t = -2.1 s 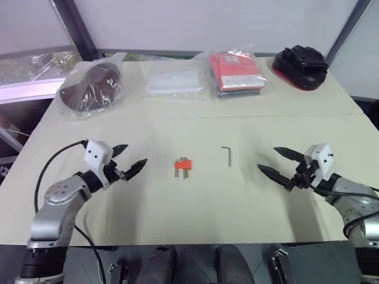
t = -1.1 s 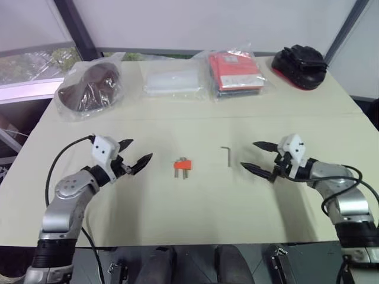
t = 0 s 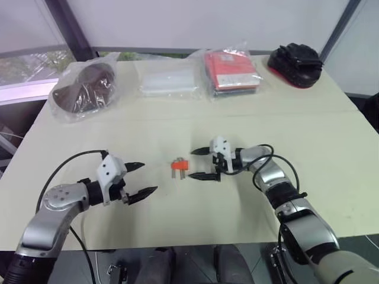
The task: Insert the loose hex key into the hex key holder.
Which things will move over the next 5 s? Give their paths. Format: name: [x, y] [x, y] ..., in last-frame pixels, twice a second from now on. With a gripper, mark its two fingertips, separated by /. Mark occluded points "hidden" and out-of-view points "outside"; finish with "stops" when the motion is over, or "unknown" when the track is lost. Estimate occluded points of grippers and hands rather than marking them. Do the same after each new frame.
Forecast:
orange hex key holder with keys: [179, 167] [180, 159] [182, 150] [182, 140] [182, 138] [180, 138] [180, 140] [181, 139] [180, 138] [177, 137] [170, 142]
left gripper: [145, 164]/[158, 187] [149, 154]/[162, 174] [155, 141]/[167, 158] [170, 132]/[180, 147] [183, 128]/[190, 140] [187, 135]/[191, 140] [185, 131]/[191, 142] [188, 135]/[192, 140] [186, 132]/[192, 141] [185, 136]/[189, 139] [179, 140]/[183, 143]
right gripper: [190, 153]/[188, 176] [188, 149]/[188, 168] [187, 140]/[189, 155] [187, 133]/[190, 143] [187, 130]/[190, 141] [186, 130]/[189, 141] [184, 133]/[187, 143] [185, 132]/[187, 143] [184, 131]/[187, 142] [198, 117]/[196, 138] [227, 126]/[213, 140]

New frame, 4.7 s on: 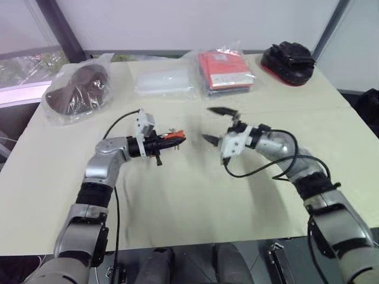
orange hex key holder with keys: [174, 137] [168, 145] [171, 142] [174, 140] [180, 133] [187, 129] [194, 125] [198, 122] [200, 124] stops
L-shaped metal hex key: hidden [227, 156] [224, 140] [221, 123] [218, 97] [212, 99] [207, 101] [206, 103] stops
left gripper: [183, 136]/[187, 139] [176, 142]/[180, 145] [180, 140]/[183, 142] [183, 137]/[187, 140] [188, 131]/[192, 134] [196, 127]/[199, 130] [203, 123]/[207, 126] [207, 121]/[211, 124] [210, 122]/[213, 125] stops
right gripper: [207, 108]/[202, 135] [240, 137]/[220, 144] [232, 124]/[218, 129] [225, 111]/[217, 114] [218, 86]/[216, 88] [212, 87]/[210, 89] [207, 88]/[205, 91] [205, 91]/[203, 93] [205, 93]/[202, 95] stops

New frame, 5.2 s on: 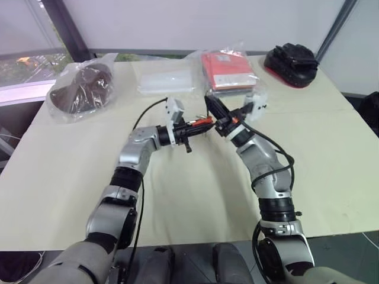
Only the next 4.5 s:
orange hex key holder with keys: [202, 122] [200, 123] [200, 128] [201, 127] [203, 126] [200, 124] [201, 122] [201, 123] [196, 134] [191, 145]
L-shaped metal hex key: [208, 105] [209, 106] [208, 107] [207, 109] [208, 108] [208, 106] [209, 110] [209, 119] [203, 133] [198, 147]
left gripper: [211, 121]/[215, 124] [209, 122]/[213, 125] [209, 127]/[213, 130] [210, 125]/[214, 128] [211, 124]/[214, 127] [209, 122]/[212, 125] [209, 120]/[213, 123] [210, 121]/[213, 124] [204, 132]/[208, 134] [199, 143]/[203, 145]
right gripper: [207, 95]/[205, 96] [209, 95]/[207, 97] [208, 95]/[206, 98] [206, 98]/[204, 99] [205, 97]/[203, 99] [209, 95]/[206, 97] [211, 99]/[208, 101] [215, 106]/[210, 111] [222, 118]/[211, 129] [229, 130]/[213, 148]

